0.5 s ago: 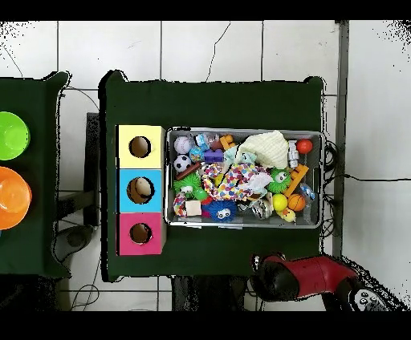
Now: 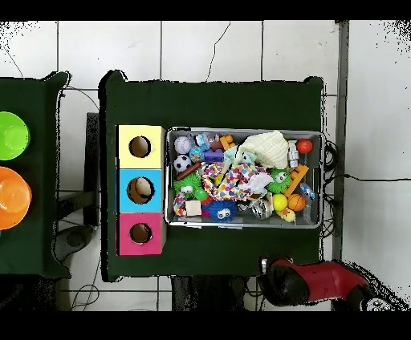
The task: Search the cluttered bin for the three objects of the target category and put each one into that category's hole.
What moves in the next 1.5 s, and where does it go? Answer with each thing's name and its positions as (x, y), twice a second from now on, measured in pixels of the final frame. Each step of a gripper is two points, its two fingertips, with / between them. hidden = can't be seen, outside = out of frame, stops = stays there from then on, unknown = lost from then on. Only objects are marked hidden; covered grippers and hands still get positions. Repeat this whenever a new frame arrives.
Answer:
robot gripper: (261, 270)/(261, 258) (272, 266)/(272, 254) (276, 254)/(276, 242) (277, 244)/(277, 233)

